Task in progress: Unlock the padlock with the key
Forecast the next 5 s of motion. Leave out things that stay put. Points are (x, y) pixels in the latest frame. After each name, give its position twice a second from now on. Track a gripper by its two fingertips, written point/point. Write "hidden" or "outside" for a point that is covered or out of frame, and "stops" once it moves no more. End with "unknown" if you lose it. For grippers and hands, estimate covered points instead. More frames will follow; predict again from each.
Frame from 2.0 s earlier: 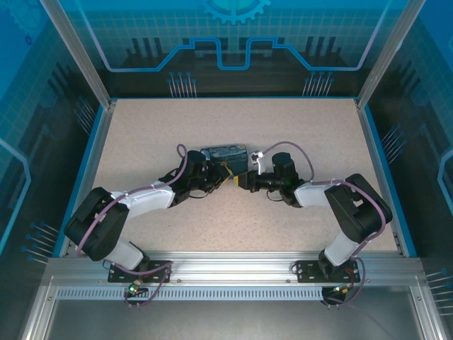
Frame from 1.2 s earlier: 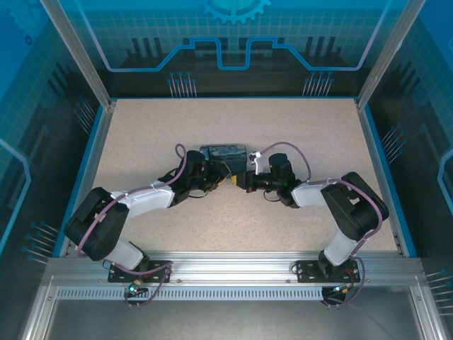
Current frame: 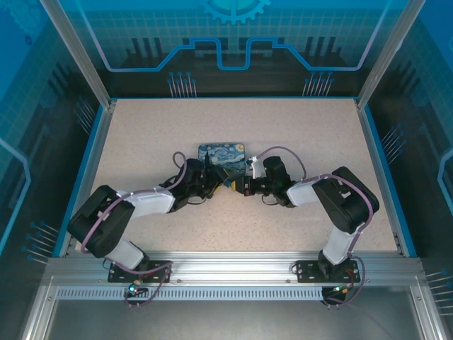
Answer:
robot's left gripper: (220, 186)/(227, 177) (219, 186)/(223, 179) (220, 192)/(223, 184) (224, 189)/(226, 182) (225, 186)/(228, 179) (227, 184)/(229, 178) (227, 181)/(227, 180) stops

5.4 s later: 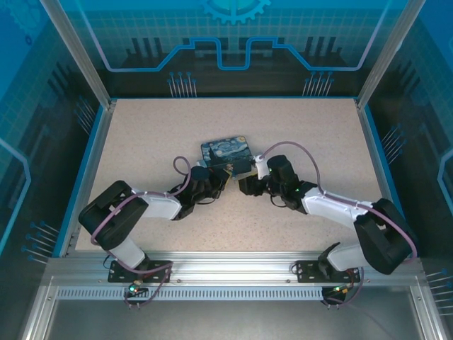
robot's right gripper: (239, 182)/(248, 178) (239, 192)/(245, 183) (232, 186)/(237, 179) (231, 181)/(233, 177) (235, 187)/(242, 176) (240, 184)/(249, 167) (241, 183)/(247, 168) (234, 182)/(240, 169) (232, 179)/(235, 171) (232, 178)/(234, 173) (232, 177)/(232, 177)

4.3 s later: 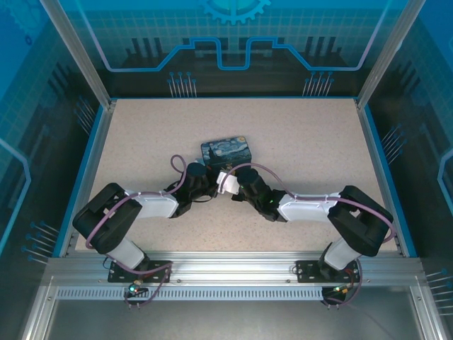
robot's left gripper: (228, 174)/(228, 174) (227, 174)/(227, 174) (227, 174)/(227, 174) (226, 175)/(226, 174) (224, 180)/(224, 180) (224, 184)/(225, 180) (205, 168)/(213, 158) (183, 155)/(194, 142) (184, 156)/(196, 144) (178, 151)/(191, 140) (172, 152)/(185, 140)
robot's right gripper: (231, 178)/(234, 173) (232, 178)/(233, 175) (232, 178)/(233, 177) (232, 178)/(232, 178) (244, 183)/(253, 175) (250, 188)/(260, 182) (251, 177)/(266, 172) (237, 160)/(254, 161) (225, 141)/(239, 143) (253, 140)/(265, 143) (235, 185)/(243, 187)

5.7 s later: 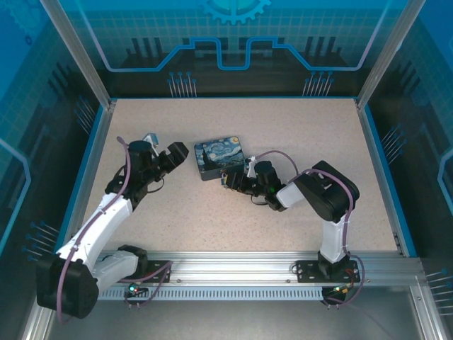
small blue padlock: (224, 181) (224, 181) (223, 181) (222, 181) (225, 180) (230, 179) (235, 178) (236, 176) (237, 171) (243, 164) (244, 173)
small silver keys on ring: (228, 188) (228, 188) (228, 188) (226, 188) (227, 188) (232, 187) (235, 186) (236, 185) (237, 180) (240, 173) (244, 182)
robot's left gripper: (171, 161)/(185, 149) (169, 164)/(183, 152) (169, 164)/(183, 152) (169, 164)/(183, 152) (169, 164)/(183, 152) (181, 171)/(195, 161) (211, 163)/(226, 156) (221, 166)/(236, 159) (220, 166)/(235, 160) (220, 167)/(235, 161) (204, 162)/(219, 154)
robot's right gripper: (225, 180)/(230, 181) (225, 180)/(229, 181) (225, 180)/(229, 181) (224, 180)/(225, 180) (227, 181)/(227, 181) (236, 178)/(236, 178) (237, 177)/(237, 178) (238, 178)/(238, 178) (241, 172)/(241, 172) (245, 164)/(245, 165) (248, 172)/(248, 172)

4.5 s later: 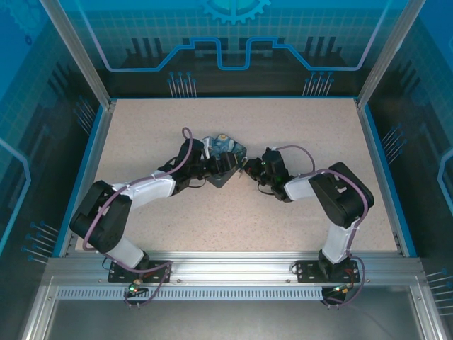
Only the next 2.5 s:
Starry Night tin box: (221, 161) (211, 159) stops
small blue padlock: (243, 164) (244, 174) (245, 184) (247, 194) (247, 198) (247, 198)
small silver keys on ring: (241, 173) (244, 183) (247, 192) (250, 202) (250, 206) (249, 206)
robot's left gripper: (219, 167)/(235, 161) (204, 161)/(219, 154) (192, 153)/(209, 146) (168, 150)/(186, 142) (137, 169)/(159, 159) (135, 176)/(159, 169)
robot's right gripper: (246, 164)/(246, 165) (247, 174)/(247, 174) (246, 198)/(246, 198) (253, 190)/(261, 193) (291, 160)/(316, 163) (306, 167)/(330, 170)

